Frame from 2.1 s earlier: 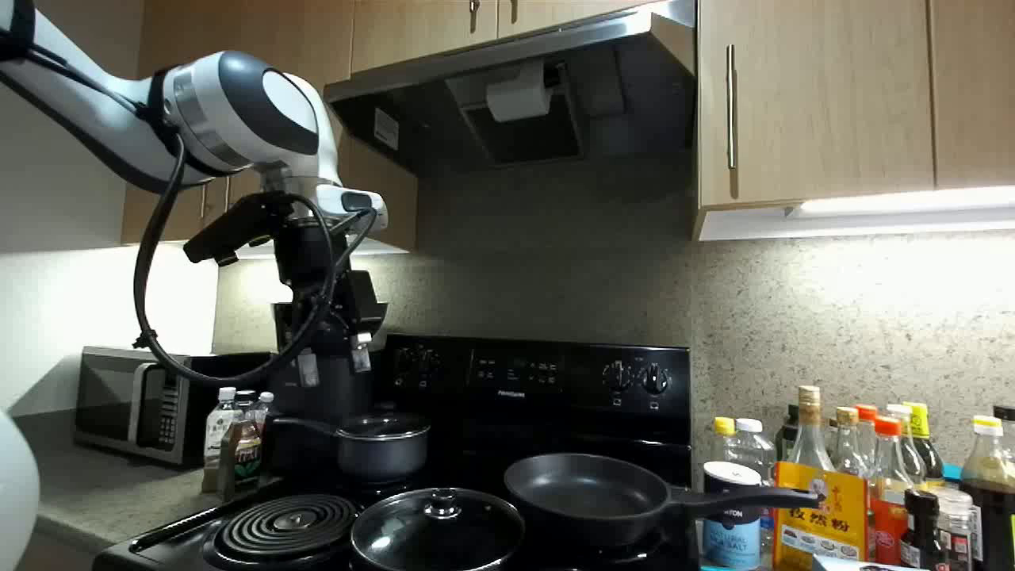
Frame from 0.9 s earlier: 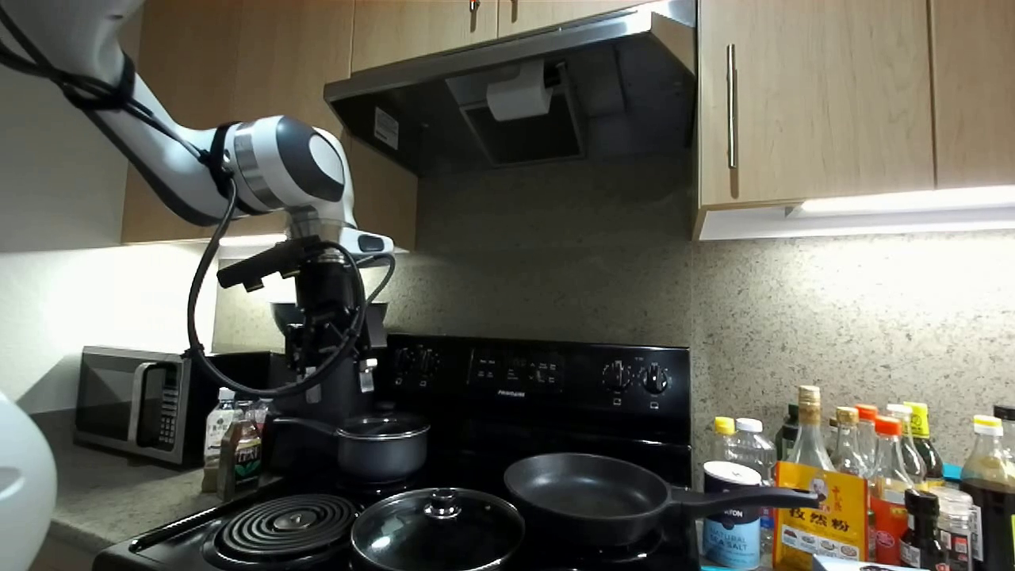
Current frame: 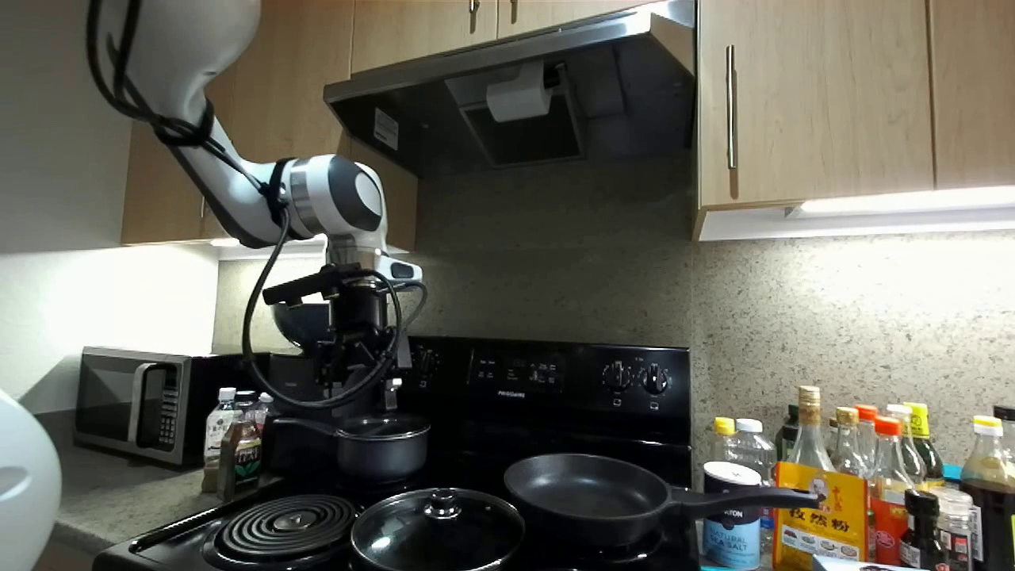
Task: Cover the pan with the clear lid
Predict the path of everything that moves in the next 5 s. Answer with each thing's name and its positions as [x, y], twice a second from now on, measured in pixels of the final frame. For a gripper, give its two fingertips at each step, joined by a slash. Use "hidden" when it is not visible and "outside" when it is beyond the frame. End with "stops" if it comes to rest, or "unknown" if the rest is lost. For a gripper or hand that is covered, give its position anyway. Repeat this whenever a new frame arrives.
gripper: [388, 408]/[340, 415] [420, 427]/[374, 432] [419, 430]/[372, 435] [437, 460]/[386, 462] [454, 471]/[403, 472] [456, 487]/[406, 486] [462, 499]/[412, 498] [462, 505]/[415, 504] stops

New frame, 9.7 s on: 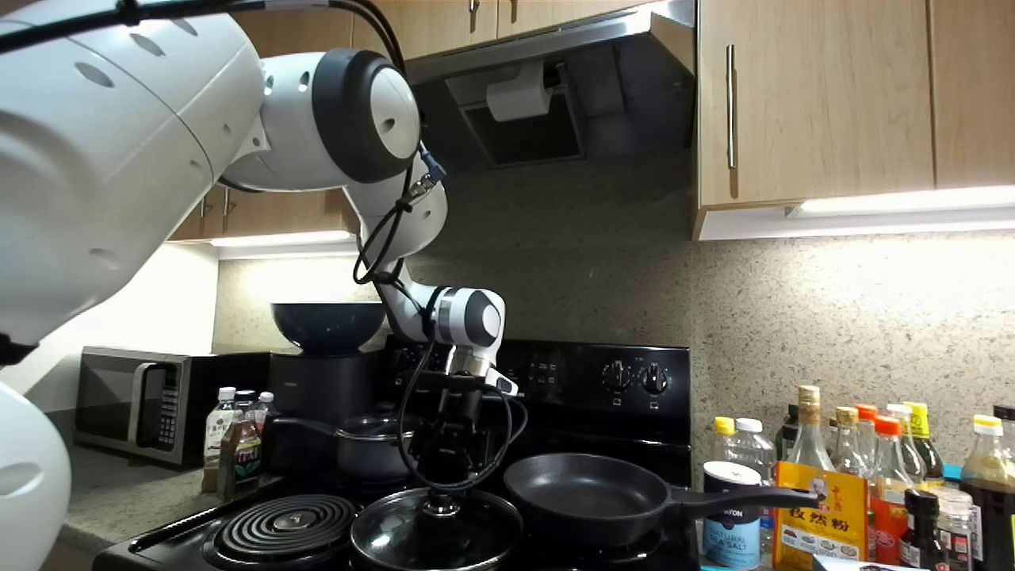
clear glass lid: [436, 528] [436, 528] [435, 528] [430, 523] [420, 502] [416, 497] [425, 468] [463, 440] [483, 436] [504, 436] [538, 439]
gripper: [464, 496]/[420, 486] [460, 500]/[422, 492] [451, 503]/[428, 498] [449, 501]/[426, 496] [435, 472]/[412, 467] [432, 473]/[408, 469] [436, 445]/[413, 441] [470, 415]/[450, 412] [497, 411]/[478, 408] [505, 418]/[487, 413] [544, 414]/[528, 409]

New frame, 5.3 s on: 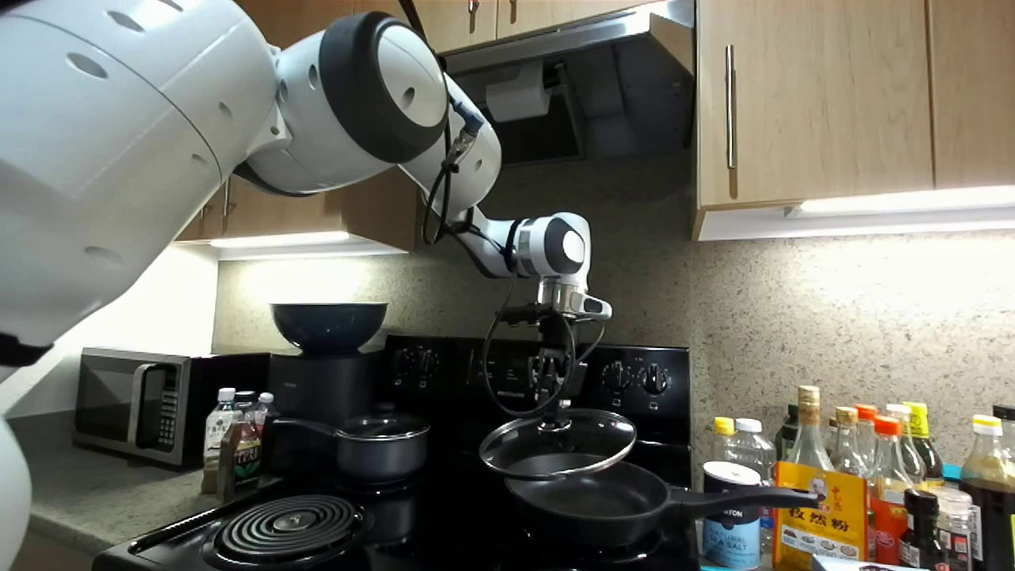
clear glass lid: [558, 443] [573, 472] [578, 474] [585, 476] [574, 474] [568, 456] [589, 442] [593, 460] [585, 477] stops
gripper: [559, 420]/[544, 416] [577, 450]/[561, 445] [582, 451]/[567, 446] [588, 451]/[573, 447] [576, 452]/[562, 448] [570, 431]/[555, 425] [594, 419]/[579, 412] [598, 436]/[582, 429] [589, 453]/[573, 445] stops

